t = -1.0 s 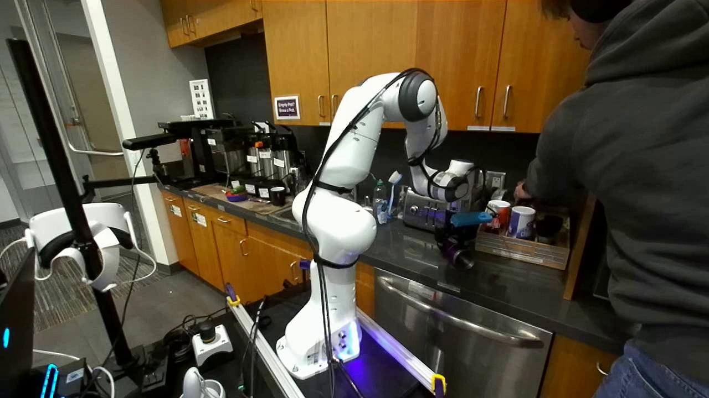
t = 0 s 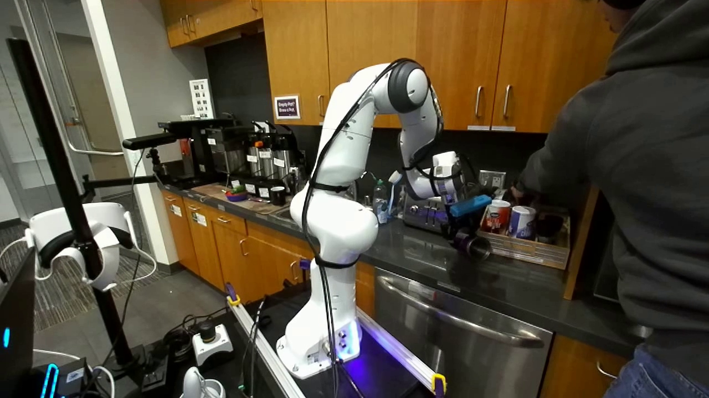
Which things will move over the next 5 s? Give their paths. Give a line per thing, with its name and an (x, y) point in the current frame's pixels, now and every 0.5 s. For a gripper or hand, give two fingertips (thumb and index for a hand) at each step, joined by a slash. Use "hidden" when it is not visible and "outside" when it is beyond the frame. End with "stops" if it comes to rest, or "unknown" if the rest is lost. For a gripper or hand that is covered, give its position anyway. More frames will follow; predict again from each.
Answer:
purple tumbler with silver rim: (472, 245) (473, 243) (475, 240) (478, 239) (483, 240) (487, 245) (491, 249) (494, 250) (494, 253) (495, 257) (496, 263)
human hand: (505, 197)/(501, 201) (508, 196)/(505, 201) (523, 184)/(521, 186) (553, 143)/(551, 137) outside outside outside outside outside outside outside
gripper: (474, 240)/(457, 247) (479, 238)/(462, 247) (480, 237)/(463, 247) (483, 238)/(467, 249) (489, 239)/(473, 250) (493, 245)/(477, 255) (495, 252)/(480, 261) (501, 253)/(485, 261) (501, 257)/(484, 264) (501, 259)/(485, 266) (504, 266)/(488, 272)

